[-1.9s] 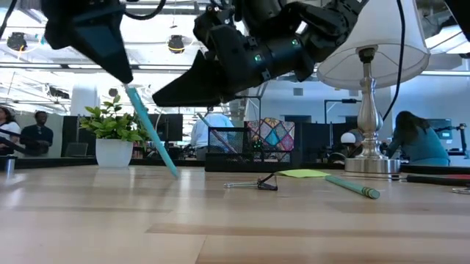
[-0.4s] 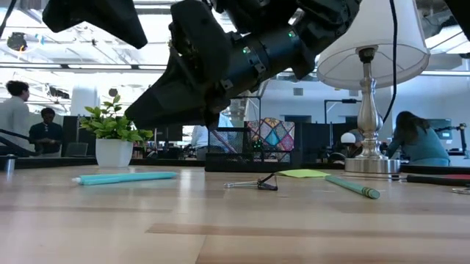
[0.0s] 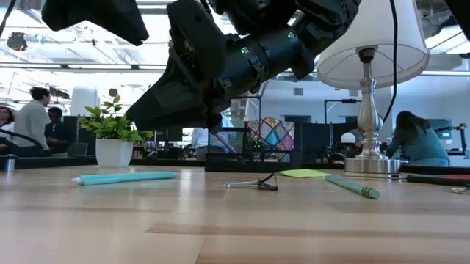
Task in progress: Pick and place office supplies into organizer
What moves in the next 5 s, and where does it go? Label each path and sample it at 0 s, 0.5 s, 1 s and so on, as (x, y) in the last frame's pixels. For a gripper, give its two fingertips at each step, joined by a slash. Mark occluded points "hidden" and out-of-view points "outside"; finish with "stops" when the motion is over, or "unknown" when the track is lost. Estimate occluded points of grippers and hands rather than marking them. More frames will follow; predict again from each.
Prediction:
robot's left gripper: (141, 45)/(145, 41) (135, 38)/(139, 33) (134, 39)/(138, 34) (134, 39)/(138, 34) (131, 45)/(136, 40) (61, 130)/(65, 126) (52, 169)/(53, 168) (65, 182)/(63, 182) (81, 195)/(86, 197) (63, 196)/(63, 198) (60, 198)/(60, 199)
robot's right gripper: (130, 112)/(137, 122) (127, 109)/(135, 121) (124, 103)/(132, 116) (124, 103)/(132, 116) (125, 104)/(132, 116) (137, 58)/(143, 72) (143, 68)/(148, 80) (144, 71)/(150, 83) (144, 71)/(150, 83) (150, 82)/(156, 94) (150, 83)/(156, 94)

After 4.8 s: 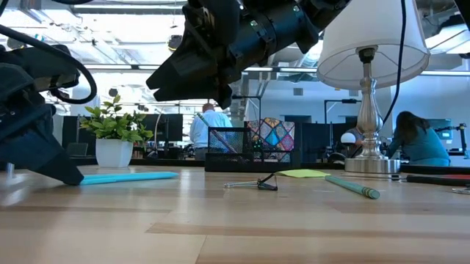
turquoise pen: (126, 177) (131, 172) (131, 168) (131, 167) (130, 167) (128, 167) (120, 168) (116, 155) (147, 119) (195, 96) (242, 88)
robot's left gripper: (61, 197)/(61, 198) (60, 198)/(60, 198) (56, 196)/(56, 196) (55, 197)/(55, 197) (55, 197)/(55, 197) (55, 197)/(55, 197) (56, 188)/(56, 188) (61, 172)/(61, 172) (123, 6)/(123, 6) outside outside
robot's right gripper: (150, 82)/(156, 94) (155, 91)/(156, 94) (183, 127)/(180, 128) (165, 153)/(161, 150) (153, 180)/(150, 177) (152, 180)/(151, 179) (148, 181)/(148, 181) (138, 161)/(137, 161) (173, 129)/(172, 129) (230, 74)/(230, 74) (253, 90)/(253, 90)

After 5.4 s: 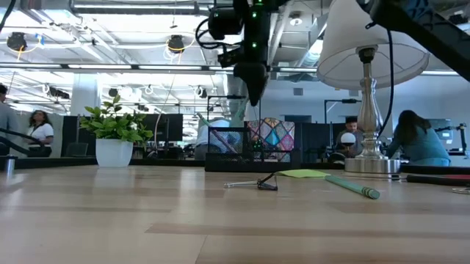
turquoise pen: (239, 116) (239, 137) (236, 143) (232, 147) stops
robot's right gripper: (253, 109)/(253, 108) (253, 128)/(253, 127) (252, 130)/(253, 127) (255, 87)/(258, 86) outside outside outside (341, 85)/(381, 92) (349, 25)/(383, 34) outside (254, 25)/(263, 37)

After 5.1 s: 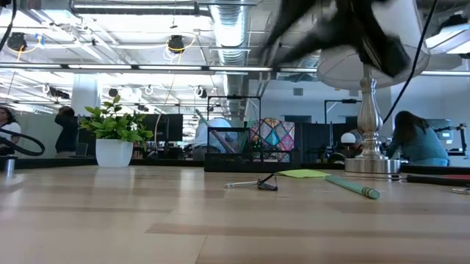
green pencil: (351, 186) (351, 186) (351, 186) (351, 186) (351, 186) (351, 186) (351, 186) (341, 184) stops
robot's right gripper: (260, 58)/(270, 68) (367, 89)/(368, 89) (292, 100)/(298, 104) (393, 115)/(399, 118) (379, 152)/(385, 152) (384, 162)/(407, 164) (378, 203)/(398, 204) (340, 185)/(352, 187) (342, 184)/(354, 186) (349, 181)/(361, 182) (340, 194)/(352, 195)

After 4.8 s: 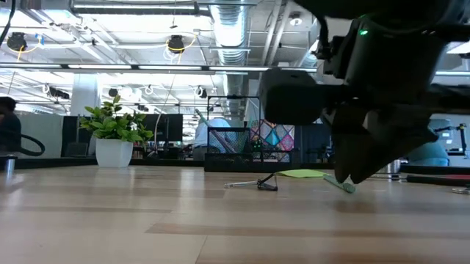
green pencil: (339, 183) (336, 183) (334, 183) (331, 183) (323, 183) (320, 184) (321, 185) (319, 183) (296, 125) (268, 67) (244, 61)
yellow-green sticky note: (303, 173) (303, 173) (303, 173) (303, 173) (294, 173) (288, 173) stops
robot's left gripper: outside outside outside outside outside outside outside (184, 54)/(160, 44) (262, 65)/(244, 60) (262, 70)/(243, 67) (255, 75)/(242, 72)
robot's right gripper: (343, 181)/(355, 181) (353, 200)/(366, 202) (359, 212)/(371, 213) (359, 220)/(371, 221) (363, 219)/(364, 219) (366, 196)/(367, 196) (381, 192)/(381, 192) (370, 188)/(370, 188) (340, 117)/(340, 117) (301, 45)/(301, 46) (275, 37)/(275, 37)

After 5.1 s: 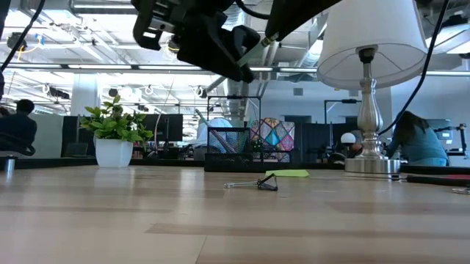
green pencil: (241, 62) (213, 89) (257, 35) (226, 26) (232, 65) (239, 92) (242, 101) (245, 110) (248, 98) (242, 139) (241, 140)
robot's left gripper: (251, 78)/(242, 76) (242, 89)/(242, 89) (260, 43)/(260, 43) (241, 9)/(241, 9) (246, 57)/(246, 57) (246, 88)/(246, 88) (254, 104)/(254, 104) (253, 104)/(253, 103) (256, 93)/(256, 92) (258, 93)/(258, 91) (248, 40)/(248, 36)
robot's right gripper: (275, 37)/(275, 37) outside outside outside outside outside outside outside outside outside outside

